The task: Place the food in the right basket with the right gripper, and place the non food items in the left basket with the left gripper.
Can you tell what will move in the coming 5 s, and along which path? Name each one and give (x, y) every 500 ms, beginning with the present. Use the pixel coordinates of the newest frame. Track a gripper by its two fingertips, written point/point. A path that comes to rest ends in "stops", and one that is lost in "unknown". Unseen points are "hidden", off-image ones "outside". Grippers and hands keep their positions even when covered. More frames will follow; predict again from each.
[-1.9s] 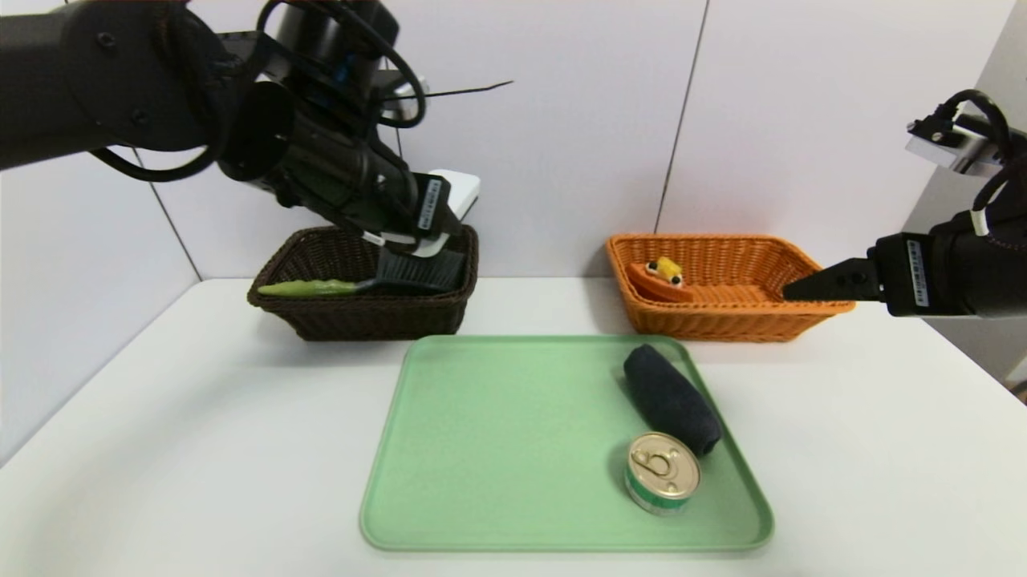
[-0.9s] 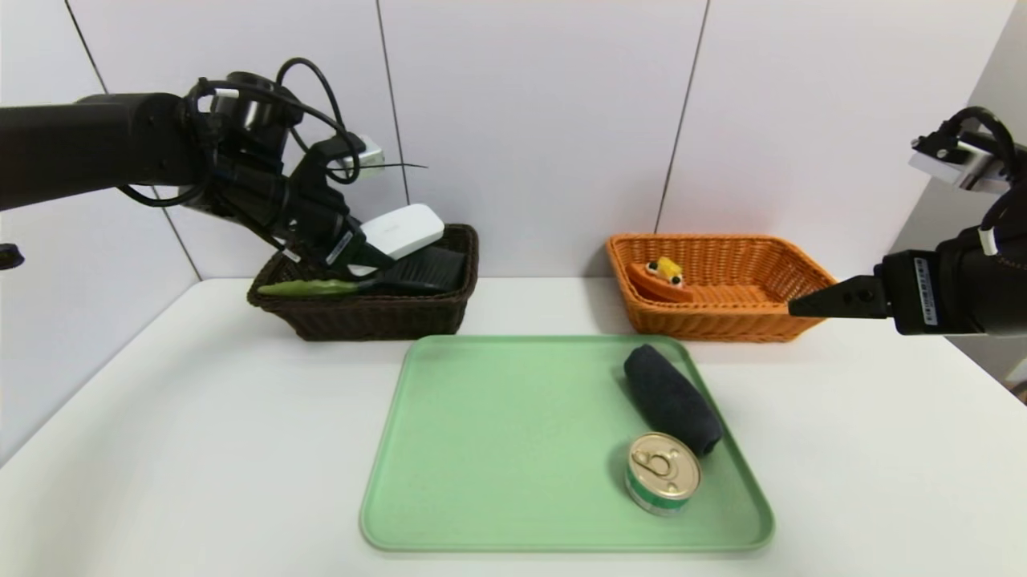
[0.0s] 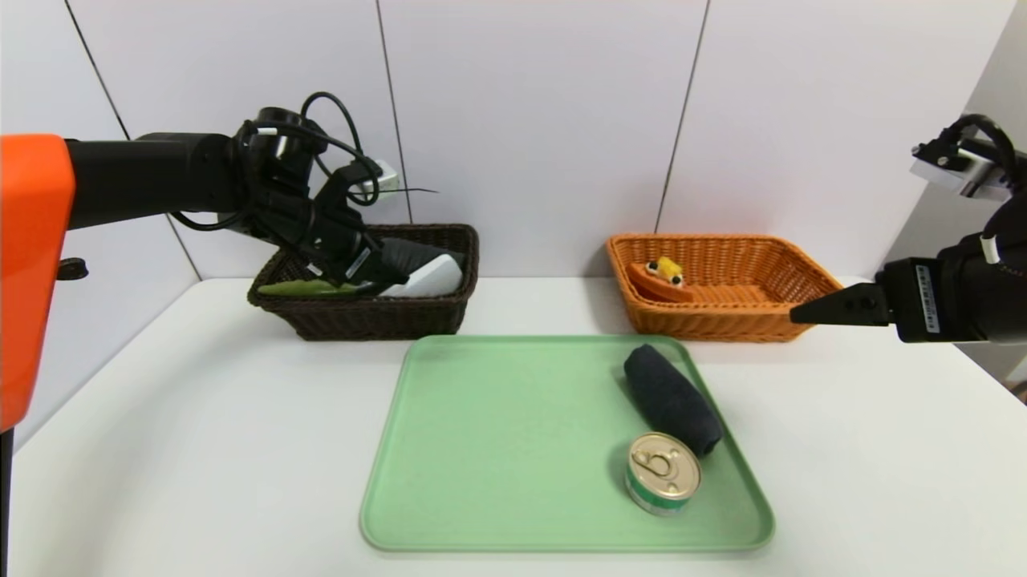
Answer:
robot's left gripper: (382, 246)/(407, 276) (362, 208)/(403, 235) (386, 208)/(442, 216) (487, 276)/(554, 312) (517, 302)/(582, 357) (533, 293)/(601, 346) (581, 309)/(667, 339) (622, 344)/(710, 367) (621, 371)/(704, 397) (635, 377)/(691, 394) (656, 383)/(664, 385)
robot's right gripper: (801, 319)/(890, 318) (803, 320)/(892, 319) (800, 322)/(889, 319) (802, 324)/(891, 322) (799, 336)/(884, 331) (797, 335)/(882, 331) (797, 337)/(882, 333) (801, 346)/(887, 343) stops

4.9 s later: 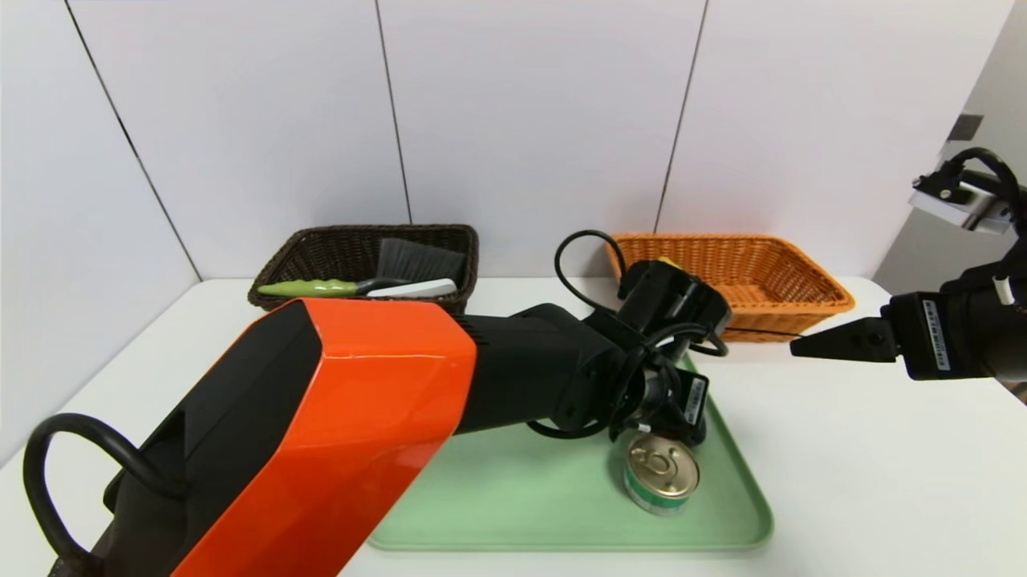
dark rolled towel: (664, 396) (650, 376) (581, 300) (487, 271) (393, 242) (320, 226) (331, 259) (334, 268) stops
robot's left gripper: (655, 383)/(667, 387) (646, 365)/(654, 367) (576, 292)/(583, 293) (446, 203)/(453, 203) (343, 194)/(350, 194) (312, 226)/(326, 225) (294, 231)/(341, 225) (277, 228)/(340, 220) (284, 277)/(358, 272) (289, 298)/(367, 297) (292, 296)/(371, 295)
robot's right gripper: (801, 351)/(887, 348) (801, 350)/(886, 347) (800, 348)/(886, 345) (797, 341)/(881, 338) (794, 343)/(878, 339) (792, 345)/(876, 341) (791, 346)/(874, 341) (787, 352)/(867, 347) (781, 423)/(839, 393) (740, 483)/(769, 415) (724, 517)/(739, 422)

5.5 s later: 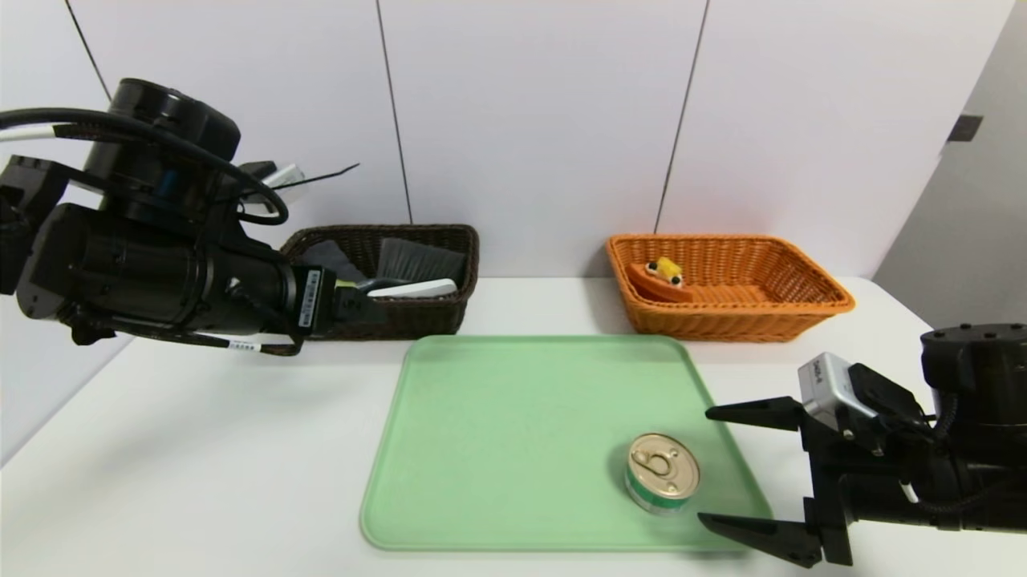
tin can with green label: (661, 473) (661, 473) (661, 473) (661, 473) (661, 473) (661, 473) (661, 463) (656, 453) (681, 375) (714, 280) (735, 231)
robot's left gripper: (299, 310)/(380, 313) (312, 341)/(392, 351) (313, 363)/(393, 382) (310, 369)/(389, 390) (315, 364)/(394, 384) stops
robot's right gripper: (707, 517)/(715, 420) (689, 517)/(698, 429) (675, 508)/(686, 425) (665, 518)/(674, 433) (653, 516)/(662, 432) (643, 508)/(653, 427) (640, 496)/(648, 435) (642, 487)/(648, 442) (635, 427)/(645, 387) (669, 270)/(696, 249) (712, 239)/(745, 226)

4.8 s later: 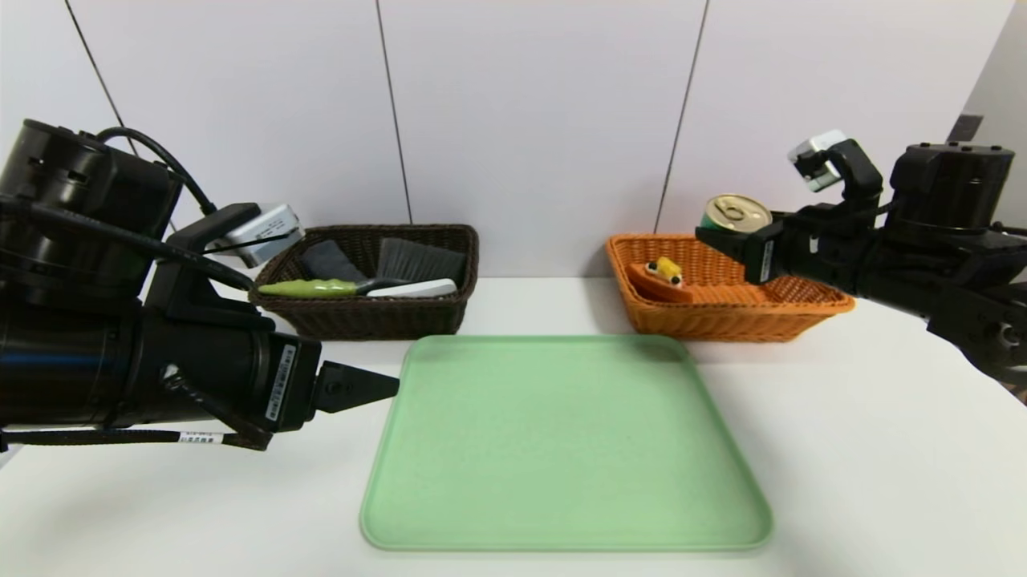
tin can with green label: (733, 223) (742, 242) (742, 268) (722, 286) (709, 282) stops
robot's left gripper: (314, 362)/(393, 382) (314, 363)/(393, 384) (314, 365)/(393, 384) (314, 365)/(393, 385) (303, 311)/(384, 320) (210, 263)/(305, 260) (83, 303)/(201, 298) outside/(19, 449) outside outside outside
robot's right gripper: (705, 234)/(738, 219) (721, 248)/(754, 238) (732, 264)/(764, 256) (726, 265)/(772, 253) (726, 256)/(780, 242) (776, 250)/(844, 232) (961, 311)/outside outside outside stops

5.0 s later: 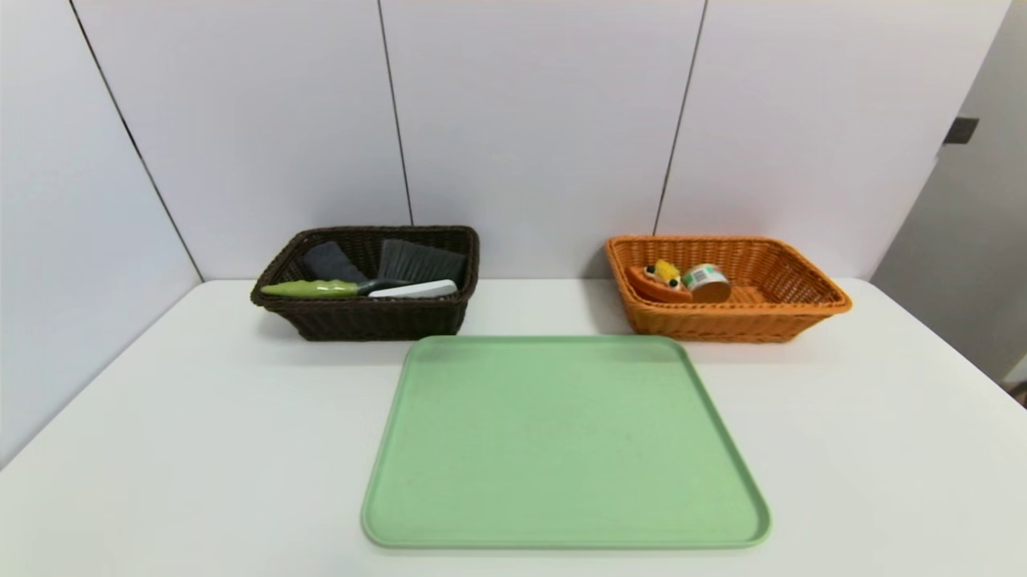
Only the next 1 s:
robot's right gripper: outside outside/(978, 432) outside

